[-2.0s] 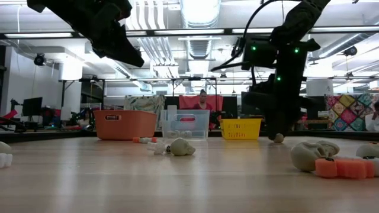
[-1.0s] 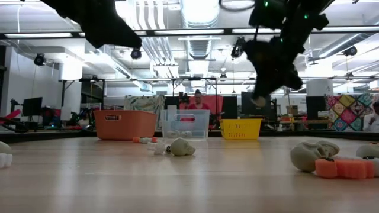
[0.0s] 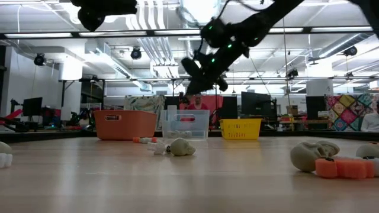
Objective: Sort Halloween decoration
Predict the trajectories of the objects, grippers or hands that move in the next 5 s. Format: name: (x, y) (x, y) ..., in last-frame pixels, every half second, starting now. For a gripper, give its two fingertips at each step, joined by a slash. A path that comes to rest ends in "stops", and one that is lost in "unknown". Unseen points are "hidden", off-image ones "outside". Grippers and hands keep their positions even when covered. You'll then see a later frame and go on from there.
beige toy skull: (187, 100) (189, 116) (195, 134) stops
robot's left gripper: (135, 10)/(134, 5) (130, 8)/(130, 3) (123, 27)/(123, 22) (68, 82)/(69, 77) outside outside outside outside outside outside outside
robot's right gripper: (187, 94)/(189, 94) (190, 112)/(191, 112) (187, 107)/(193, 107) (183, 76)/(187, 78) (176, 70)/(178, 72) (177, 73)/(178, 75) (178, 75)/(180, 77) (188, 79)/(189, 81) (190, 76)/(191, 78) (196, 78)/(196, 79) (204, 80)/(204, 82)

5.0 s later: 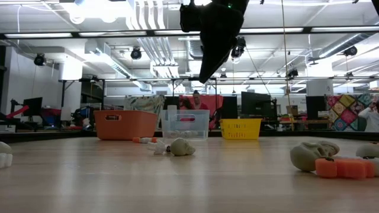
orange plastic Halloween figure: hidden hidden (33, 38) (118, 40) (150, 16) hidden (150, 2) hidden (154, 4) (213, 80) (238, 116)
robot's left gripper: outside outside (38, 40)/(38, 40) (119, 40)/(119, 40) (151, 8)/(151, 7) outside outside outside (147, 13)/(146, 3) (136, 24)/(136, 14) (139, 30)/(139, 21)
robot's right gripper: (204, 80)/(204, 82) (226, 74)/(224, 76) (201, 37)/(200, 41) (199, 40)/(199, 44) (186, 16)/(185, 26) (151, 3)/(153, 16) outside/(147, 10) (146, 5)/(146, 7) (152, 17)/(153, 17) (228, 97)/(228, 97) (242, 120)/(242, 120)

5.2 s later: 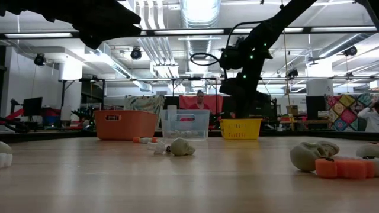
beige toy skull: (182, 147) (182, 147) (182, 147) (182, 147) (182, 147) (182, 147) (182, 147) (182, 147) (183, 145) (187, 135) (190, 125)
robot's left gripper: (139, 31)/(139, 22) (140, 31)/(140, 23) (140, 32)/(140, 23) (141, 39)/(141, 32) (143, 61)/(139, 55) (150, 68)/(147, 61) (150, 55)/(146, 47) (151, 51)/(148, 42) (151, 47)/(148, 37) (144, 35)/(140, 25) (128, 34)/(123, 26)
robot's right gripper: (238, 119)/(238, 119) (233, 116)/(238, 116) (227, 89)/(230, 91) (231, 73)/(231, 77) (245, 74)/(243, 79) (220, 67)/(217, 76) (211, 107)/(208, 111) (201, 140)/(198, 140) (185, 158)/(183, 155) (183, 157)/(182, 156) (191, 131)/(191, 131)

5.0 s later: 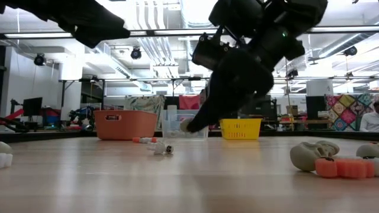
beige toy skull: (190, 125) (179, 99) (176, 95) (176, 99) (185, 118) (184, 134) stops
robot's left gripper: (128, 34)/(123, 26) (118, 42)/(115, 38) (110, 43)/(108, 38) (106, 32)/(105, 25) (109, 37)/(108, 30) (112, 38)/(111, 32) (117, 40)/(118, 32) (123, 47)/(122, 38) (135, 57)/(134, 48) (155, 64)/(155, 47) (164, 115)/(166, 106)
robot's right gripper: (191, 131)/(191, 131) (180, 100)/(181, 100) (165, 90)/(166, 89) (178, 100)/(179, 100) (183, 114)/(184, 114) (182, 109)/(185, 109) (185, 72)/(187, 73) (197, 58)/(197, 61) (208, 67)/(207, 71) (253, 81)/(248, 86) (259, 84)/(253, 89)

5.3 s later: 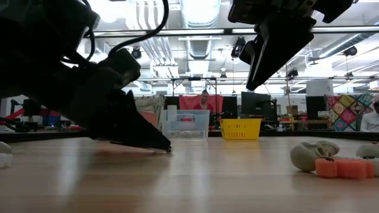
white plastic Halloween figure: (160, 148) (149, 127) (138, 106) (128, 90) (124, 98) (125, 106) hidden hidden hidden hidden hidden
robot's left gripper: (162, 145)/(166, 143) (161, 148)/(163, 148) (148, 128)/(148, 128) (126, 83)/(126, 83) (118, 96)/(118, 96) (123, 105)/(124, 105) (124, 101)/(127, 101) (128, 74)/(130, 71) (130, 55)/(130, 49) stops
robot's right gripper: (257, 85)/(252, 89) (252, 86)/(248, 89) (247, 87)/(243, 89) (220, 77)/(219, 79) (208, 82)/(209, 84) (197, 77)/(199, 79) (180, 59)/(184, 63) (162, 83)/(166, 86) (178, 106)/(182, 112) (304, 115)/(303, 116) outside/(370, 128)

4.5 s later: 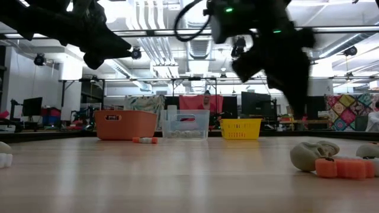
orange plastic Halloween figure: hidden hidden hidden hidden hidden (225, 73) (231, 87) (233, 99) (235, 111) stops
robot's left gripper: (130, 54)/(130, 48) (130, 54)/(130, 49) (130, 56)/(130, 50) (132, 60)/(132, 54) (134, 61)/(134, 56) stops
robot's right gripper: (304, 115)/(303, 116) outside/(370, 128) outside outside/(378, 160) (333, 130)/(332, 130) (232, 75)/(232, 75) (229, 87)/(229, 86) (232, 98)/(232, 98) (233, 110)/(233, 110) stops

